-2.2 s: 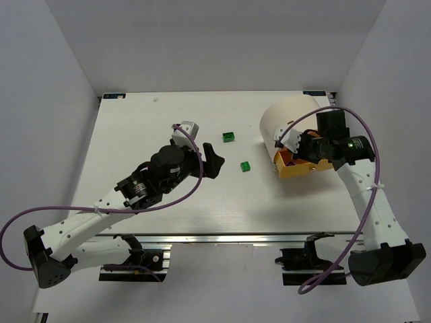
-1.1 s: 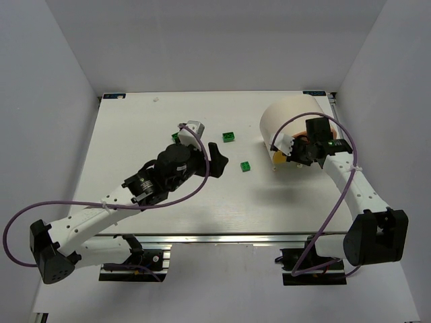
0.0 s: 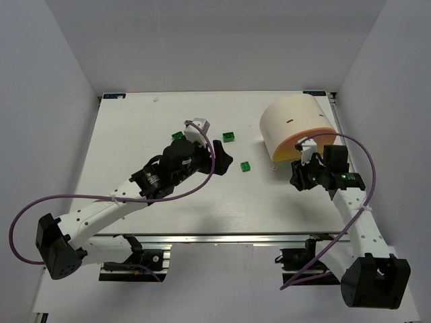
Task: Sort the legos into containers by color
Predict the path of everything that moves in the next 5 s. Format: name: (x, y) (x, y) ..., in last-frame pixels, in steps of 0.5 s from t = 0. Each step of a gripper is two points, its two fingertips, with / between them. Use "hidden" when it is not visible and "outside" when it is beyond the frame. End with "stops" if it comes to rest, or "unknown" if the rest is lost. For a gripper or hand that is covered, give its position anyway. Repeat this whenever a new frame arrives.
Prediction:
robot's right gripper: (291, 181)/(299, 177) (297, 180)/(306, 177) (297, 168)/(306, 168) (296, 167)/(304, 168) (298, 164)/(303, 166) (299, 164)/(302, 165) (297, 165)/(306, 168) (295, 162)/(304, 166) (297, 160)/(301, 161) (297, 161)/(301, 162) (300, 169)/(303, 170)

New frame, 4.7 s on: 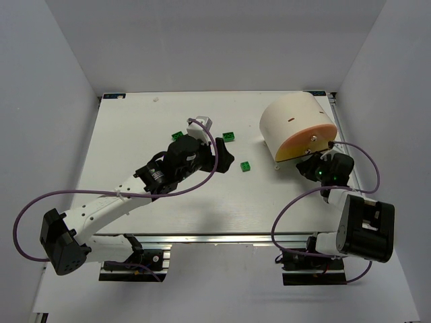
grey-green drawer: (304, 157) (305, 161) (305, 161) (305, 160) (306, 160) (308, 163) stops
robot's left gripper: (212, 153)/(233, 157) (213, 153)/(233, 157) (213, 153)/(233, 157) (213, 153)/(233, 157) (213, 153)/(233, 157) (213, 153)/(233, 157) (214, 152)/(235, 156) (218, 156)/(238, 160) (233, 158)/(244, 159) (235, 163)/(252, 163) (236, 164)/(253, 163)
robot's right gripper: (299, 164)/(302, 166) (302, 171)/(303, 172) (298, 171)/(305, 175) (302, 166)/(308, 169) (303, 165)/(307, 167) (307, 173)/(311, 175) (310, 177)/(314, 179) (305, 181)/(317, 188) (321, 164)/(329, 164) (323, 155)/(323, 155) (323, 145)/(323, 145)

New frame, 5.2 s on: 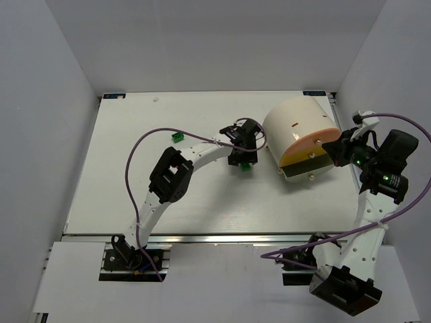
green lego brick: (245, 166) (235, 174) (251, 171) (280, 163) (282, 168) (284, 168) (284, 165) (284, 165) (281, 174) (289, 191) (309, 204)
robot's left gripper: (237, 164)/(252, 163) (232, 172)/(240, 172) (252, 159)/(258, 163) (280, 159)/(284, 164) (282, 165)/(285, 174) (285, 163)/(287, 173) (284, 162)/(288, 171) (284, 161)/(287, 170) (282, 158)/(287, 171) (269, 153)/(279, 172) (242, 158)/(255, 171)
robot's right gripper: (324, 144)/(324, 144) (325, 140)/(325, 140) (318, 137)/(318, 137) (322, 130)/(325, 128) (294, 151)/(301, 148) (280, 166)/(287, 161) (281, 167)/(287, 163) (281, 166)/(286, 163) (282, 165)/(285, 163) (288, 161)/(288, 161) (290, 174)/(296, 167)

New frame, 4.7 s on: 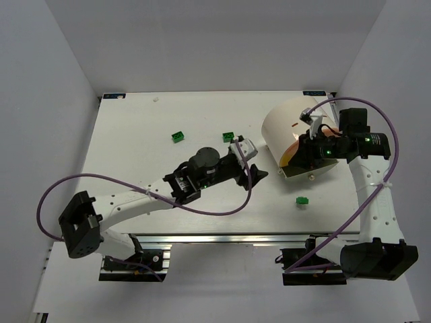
green lego brick: (302, 201) (313, 207) (314, 207) (310, 208) hidden hidden hidden hidden hidden hidden hidden
robot's left gripper: (256, 154)/(268, 172) (236, 165)/(243, 170) (223, 172)/(238, 178) stops
robot's right gripper: (288, 163)/(291, 161) (297, 185)/(306, 174) (309, 216)/(322, 202) (303, 215)/(319, 206) (304, 215)/(318, 203) (307, 212)/(320, 198) (306, 207)/(310, 201) (301, 201)/(304, 193) (297, 177)/(300, 168) (294, 167)/(299, 160) (292, 170)/(297, 164)

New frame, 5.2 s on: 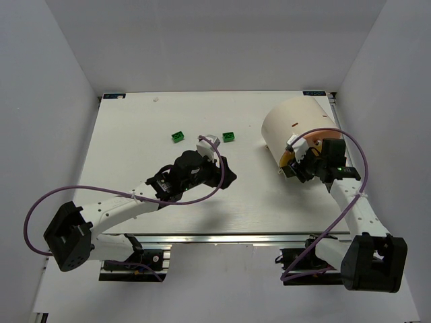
green lego brick: (228, 137) hidden hidden (228, 137) (228, 137) (228, 137) (227, 137) (225, 142) (223, 155) (239, 156) (243, 151)
robot's left gripper: (221, 170)/(236, 175) (232, 159)/(240, 160) (219, 150)/(236, 146) (219, 137)/(235, 128) (218, 141)/(235, 135) (220, 139)/(235, 135) (219, 139)/(233, 137) (220, 139)/(231, 137) (219, 154)/(230, 154) (236, 157)/(242, 158) (244, 154)/(243, 152)
robot's right gripper: (291, 171)/(298, 162) (296, 164)/(299, 162) (283, 164)/(296, 150) (279, 167)/(291, 154) (278, 169)/(291, 155) (278, 169)/(290, 156) (277, 168)/(290, 155) (277, 168)/(289, 155) (275, 171)/(285, 157) (267, 177)/(274, 162) (256, 169)/(263, 147)

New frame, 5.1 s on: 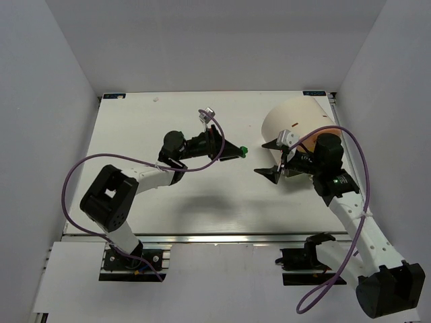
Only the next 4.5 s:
green lego brick: (243, 151) (244, 151) (244, 151) (252, 152) (266, 157) hidden hidden hidden hidden hidden
robot's left gripper: (244, 154)/(243, 152) (245, 155)/(244, 152) (245, 155)/(245, 152) (243, 151)/(243, 144) (214, 143)/(226, 136) (185, 149)/(203, 143) (176, 152)/(195, 146) (169, 153)/(189, 147) (163, 150)/(182, 145) (171, 144)/(188, 140)
robot's right gripper: (254, 168)/(261, 146) (240, 164)/(247, 140) (238, 155)/(241, 146) (243, 154)/(247, 145) (271, 164)/(278, 158) (288, 169)/(297, 166) (289, 165)/(298, 163) (286, 165)/(298, 162) (289, 165)/(297, 163) (272, 169)/(288, 157)

